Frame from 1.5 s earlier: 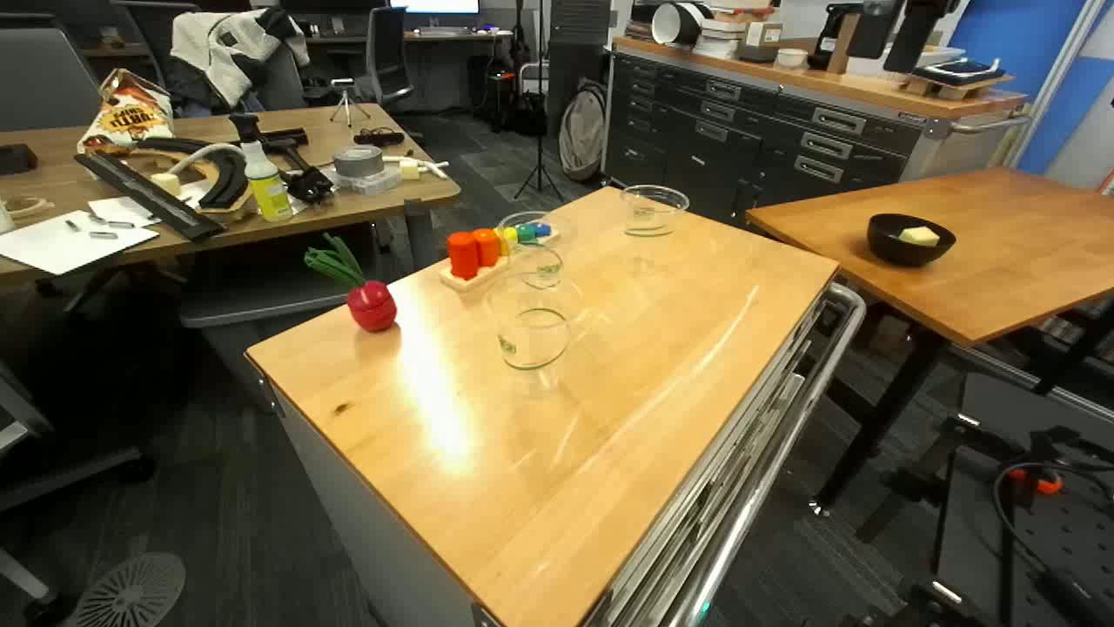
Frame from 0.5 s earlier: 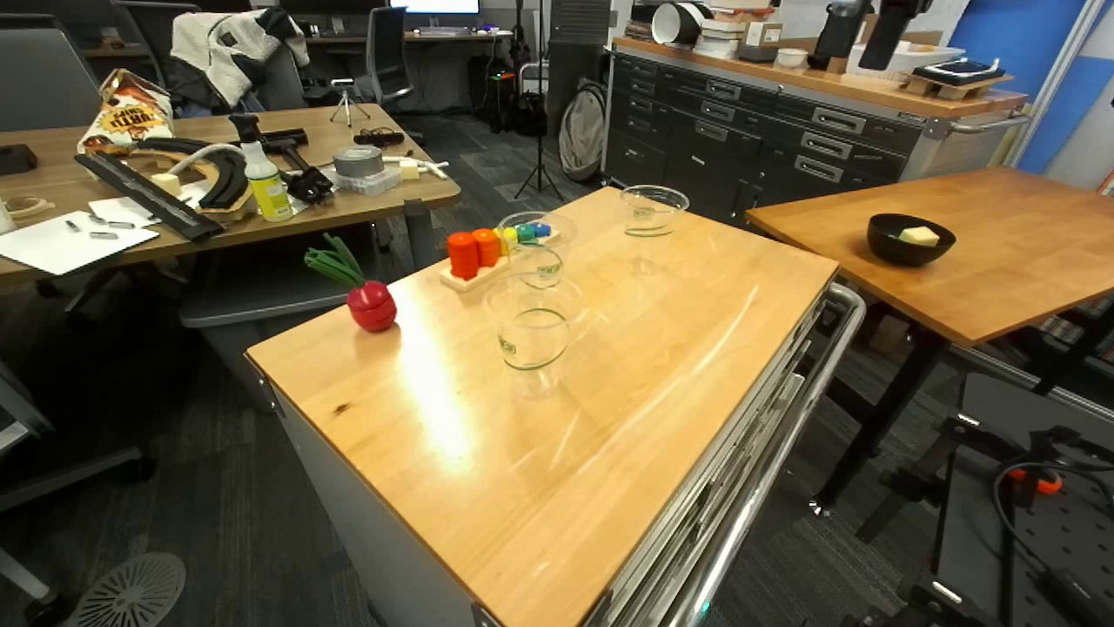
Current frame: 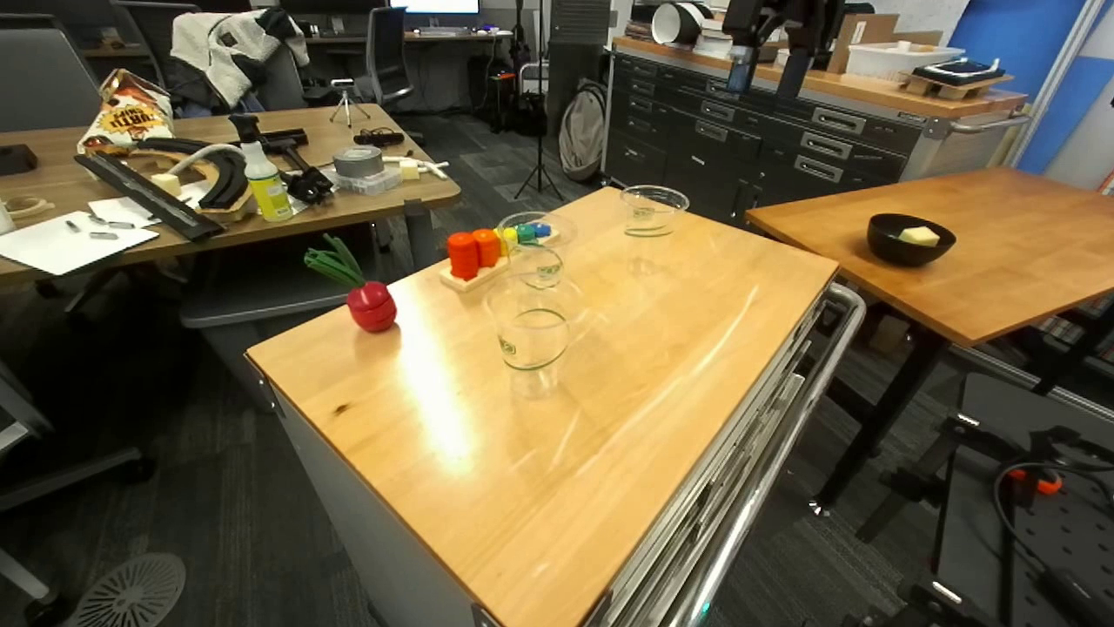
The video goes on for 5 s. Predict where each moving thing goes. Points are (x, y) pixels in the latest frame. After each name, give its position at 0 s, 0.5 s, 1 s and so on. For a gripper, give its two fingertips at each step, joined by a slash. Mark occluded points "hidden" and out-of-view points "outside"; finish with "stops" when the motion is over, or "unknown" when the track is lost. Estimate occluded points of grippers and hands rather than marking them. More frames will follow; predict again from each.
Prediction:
clear plastic cup: (649, 226) (649, 226) (649, 226) (648, 225) (646, 223) (637, 213) (599, 170) (562, 128) (541, 136) (542, 179) (545, 232)
gripper: (786, 98)/(739, 96) (747, 137)/(700, 145) (728, 172)/(683, 183) (708, 186)/(663, 197) (691, 212)/(668, 215) (668, 207)/(665, 207) (662, 182)/(659, 182) (605, 96)/(601, 94) (572, 117)/(568, 116) (576, 164)/(573, 164) (589, 191)/(565, 187)

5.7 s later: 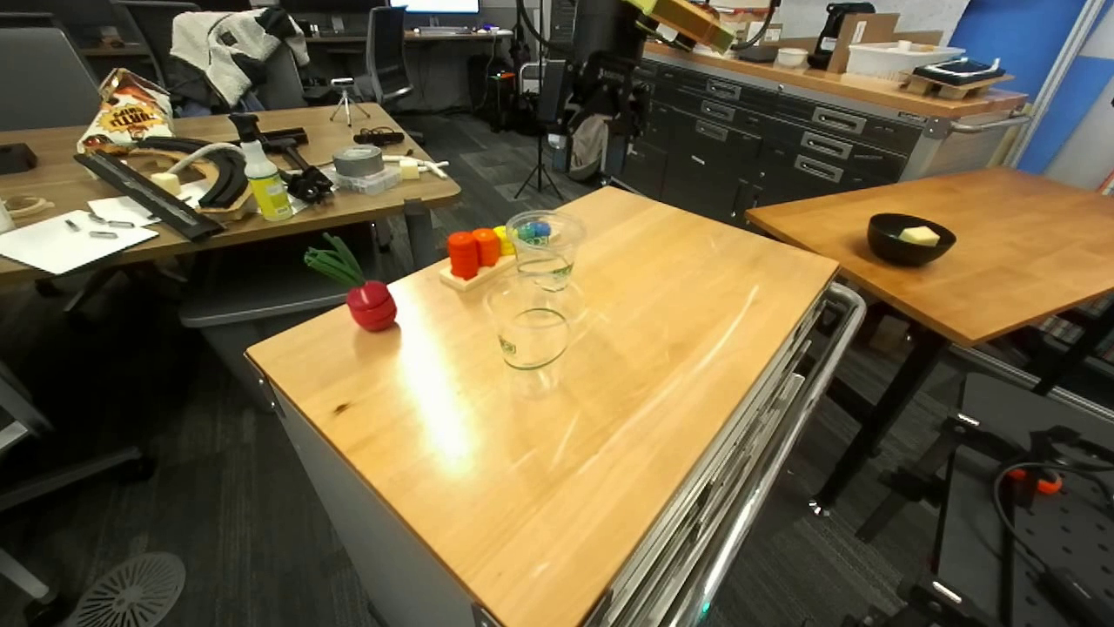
clear plastic cup: (545, 256) (545, 256) (545, 256) (540, 256) (538, 250) (530, 207) (522, 154) (529, 136) (559, 206) (555, 240) (545, 280)
clear plastic cup: (545, 261) (545, 261) (545, 261) (541, 261) (539, 255) (530, 212) (522, 159) (529, 143) (559, 213) (555, 246) (545, 286)
gripper: (613, 177)/(563, 177) (621, 201)/(571, 206) (613, 228)/(564, 237) (579, 243)/(556, 247) (567, 244)/(563, 244) (562, 207)/(557, 207) (556, 125)/(551, 124) (571, 115)/(565, 114) (606, 188)/(601, 187) (592, 216)/(587, 216) (584, 229)/(580, 229)

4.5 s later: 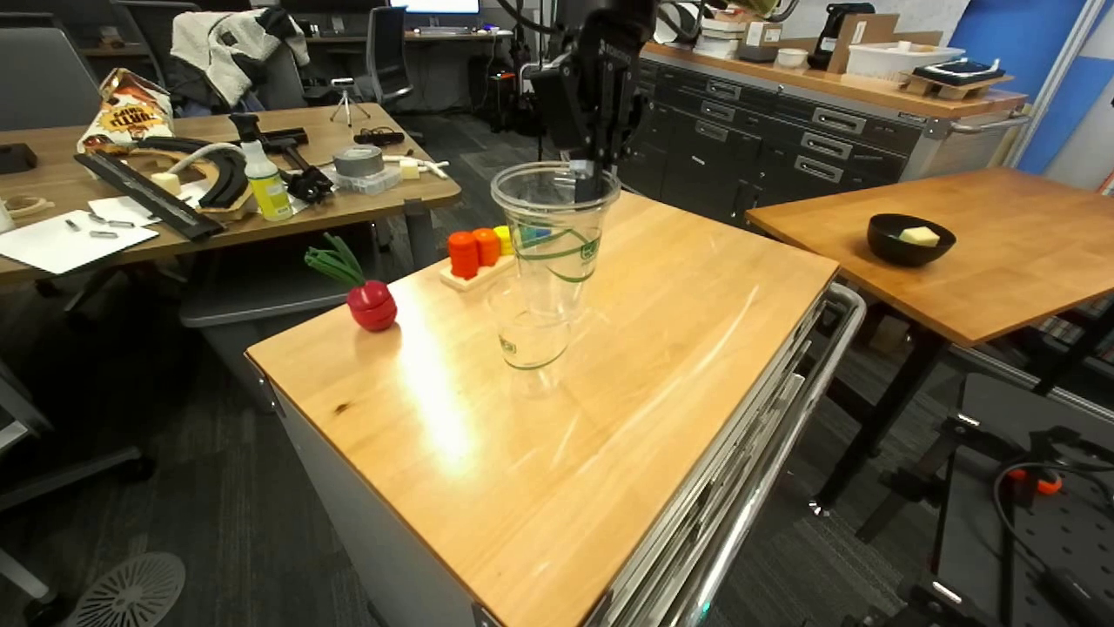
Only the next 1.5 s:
clear plastic cup: (555, 237) (545, 277) (536, 317) (534, 322)
clear plastic cup: (555, 244) (545, 283) (536, 322) (534, 327)
gripper: (593, 215)/(589, 215) (584, 228)/(580, 228) (583, 240)/(566, 241) (592, 213)/(544, 214)

